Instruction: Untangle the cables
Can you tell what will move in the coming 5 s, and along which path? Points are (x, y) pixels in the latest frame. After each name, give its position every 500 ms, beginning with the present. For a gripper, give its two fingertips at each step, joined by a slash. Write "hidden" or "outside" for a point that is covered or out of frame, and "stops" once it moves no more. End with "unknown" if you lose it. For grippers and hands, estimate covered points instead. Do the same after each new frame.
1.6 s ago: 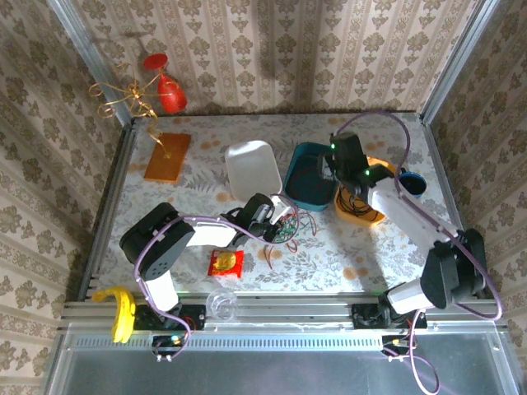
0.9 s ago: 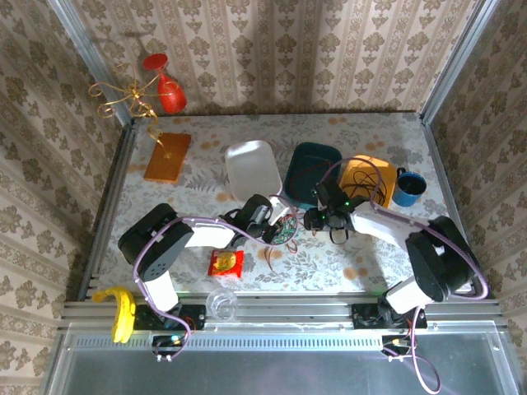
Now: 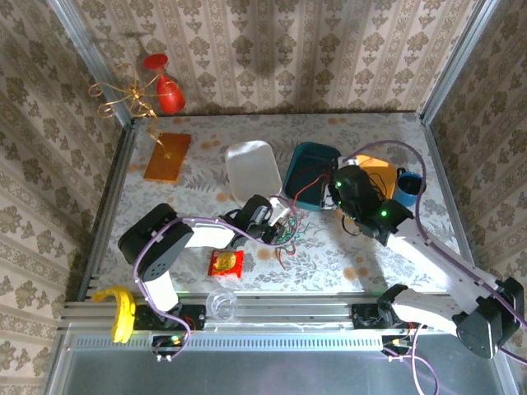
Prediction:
long red cable: (296, 214) (324, 193) (351, 173) (387, 167) (371, 144) (338, 139) (317, 157) (310, 169) (312, 175) stops
robot's right gripper: (328, 185)/(328, 185) (378, 149)/(379, 149) (420, 140)/(421, 141) (449, 126)/(449, 127) (444, 87)/(445, 87) (368, 65)/(369, 65) (346, 113)/(346, 113) (349, 161)/(349, 161) (373, 159)/(374, 159) (337, 168)/(338, 168) (321, 180)/(333, 183)

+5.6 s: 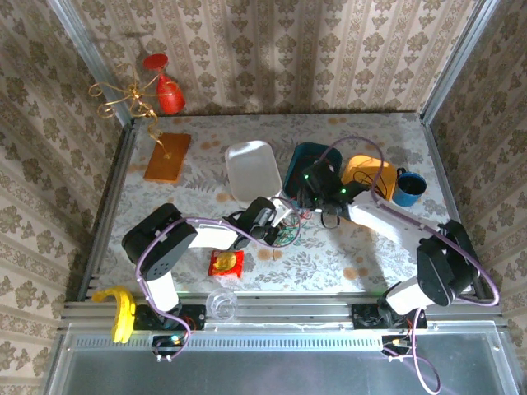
short red cable: (300, 219) (300, 219) (300, 219) (323, 181) (335, 155) (330, 148) (325, 152) (320, 159) (315, 166) stops
robot's right gripper: (304, 198)/(319, 199) (300, 213)/(313, 212) (305, 213)/(305, 213) (314, 185)/(314, 185) (360, 143)/(360, 143) (342, 137)/(343, 137) (339, 126)/(339, 126) (328, 152)/(331, 154) (331, 162)/(343, 166) (295, 210)/(307, 209) (295, 227)/(305, 226)

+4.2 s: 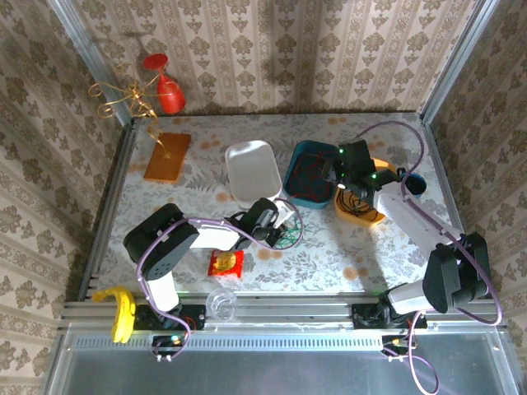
short green cable: (286, 235) (285, 236) (285, 236) (284, 235) (279, 235) stops
green cable: (287, 235) (286, 236) (286, 237) (285, 235) (280, 235) (275, 235) (276, 236) stops
green cable: (289, 235) (290, 236) (291, 237) (295, 233) (292, 234) (290, 235) (294, 242) (298, 248) (298, 248) (299, 249) (297, 256)
robot's left gripper: (281, 225)/(285, 228) (277, 226)/(282, 231) (277, 226)/(282, 231) (278, 226)/(281, 229) (284, 217)/(284, 218) (268, 225)/(269, 225) (266, 228)/(270, 232) (254, 211)/(267, 220) (260, 223)/(269, 230) (266, 230)/(273, 237) (273, 232)/(274, 232)
robot's right gripper: (329, 170)/(340, 174) (294, 220)/(304, 219) (297, 231)/(305, 231) (324, 204)/(325, 204) (361, 181)/(362, 181) (332, 205)/(333, 205) (309, 211)/(326, 209) (321, 196)/(343, 195) (287, 231)/(299, 227) (278, 236)/(286, 233) (284, 233)/(285, 232)

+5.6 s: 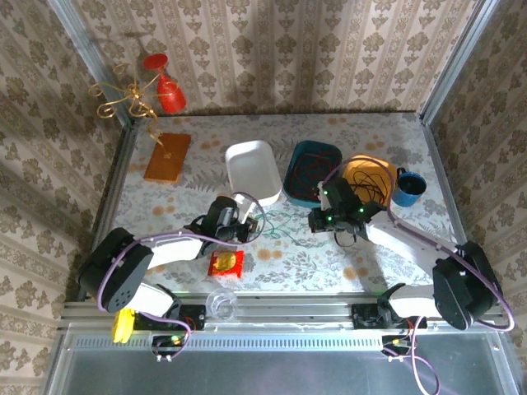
short green cable: (268, 225) (268, 221) (265, 222) (265, 222) (267, 225) (267, 225) (267, 225) (268, 228) (268, 228) (289, 207) (305, 175)
green cable: (285, 230) (290, 222) (282, 226) (282, 227) (286, 236) (286, 236) (286, 237) (288, 240) (288, 238) (288, 233) (289, 231)
robot's left gripper: (256, 221)/(256, 221) (252, 218)/(252, 218) (244, 219)/(245, 219) (253, 223)/(253, 223) (255, 225)/(255, 225) (255, 225)/(255, 225) (255, 226)/(256, 226) (256, 227)/(256, 227) (256, 227)/(256, 227) (252, 225)/(252, 225) (251, 226)/(251, 226)
robot's right gripper: (312, 220)/(312, 220) (336, 220)/(337, 220) (373, 220)/(374, 221) (282, 236)/(292, 231) (266, 236)/(274, 232) (271, 235)/(275, 233) (269, 235)/(276, 232) (267, 231)/(274, 228) (270, 237)/(277, 234) (291, 222)/(292, 222) (349, 183)/(350, 183)

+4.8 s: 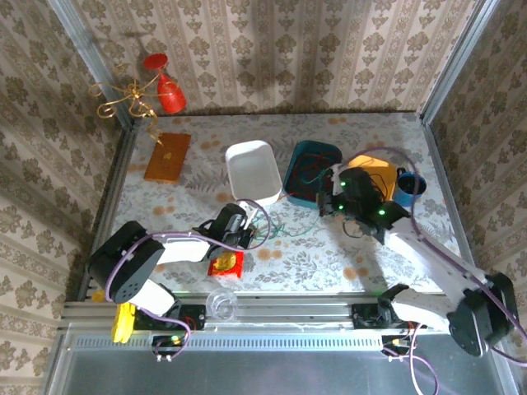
short green cable: (315, 175) (289, 174) (262, 173) stops
green cable: (265, 228) (266, 229) (267, 229) (266, 231) (266, 232) (266, 232) (266, 232) (270, 231) (267, 219) (257, 202) (270, 205)
green cable: (288, 230) (289, 232) (290, 233) (289, 234) (288, 235) (292, 242) (292, 243) (292, 233) (290, 225) (291, 220) (294, 220)
robot's left gripper: (251, 226)/(251, 226) (254, 226)/(254, 226) (254, 226)/(254, 226) (252, 224)/(255, 225) (244, 217)/(254, 222) (249, 232)/(261, 240) (249, 235)/(259, 241) (259, 232)/(259, 232) (266, 222)/(266, 223) (231, 181)/(232, 181) (240, 190)/(248, 195)
robot's right gripper: (320, 197)/(320, 197) (321, 173)/(321, 173) (259, 183)/(264, 182) (276, 198)/(286, 195) (291, 241)/(301, 237) (298, 250)/(298, 250) (295, 249)/(296, 248) (300, 238)/(301, 238) (306, 234)/(306, 234) (318, 233)/(318, 233) (316, 228)/(317, 228)

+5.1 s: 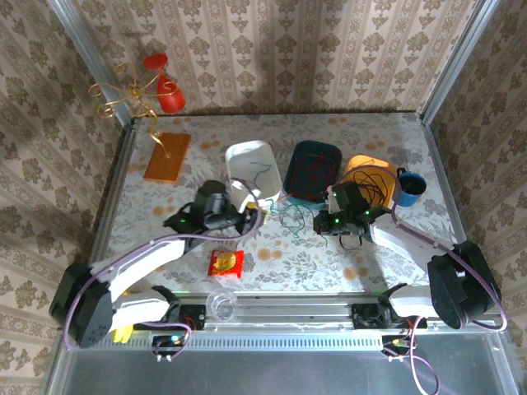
green cable: (275, 207) (273, 180) (263, 175) (254, 170) (245, 165) stops
green cable: (294, 220) (293, 220) (293, 220) (293, 220) (292, 220) (292, 220) (293, 218) (294, 217) (276, 195) (253, 178) (250, 181)
robot's left gripper: (258, 205)/(266, 213) (245, 183)/(259, 192) (185, 181)/(203, 179) (185, 185)/(203, 182) (195, 190)/(212, 188) (203, 197)/(220, 196) (204, 196)/(221, 195) (205, 194)/(222, 193) (204, 196)/(222, 195) (203, 198)/(221, 197) (147, 201)/(177, 191)
robot's right gripper: (315, 226)/(315, 226) (309, 214)/(310, 214) (283, 180)/(284, 180) (271, 186)/(276, 187) (276, 181)/(287, 183) (296, 220)/(310, 217) (297, 229)/(309, 225) (302, 233)/(304, 232) (274, 191)/(276, 190) (262, 181)/(274, 179) (345, 182)/(377, 184)

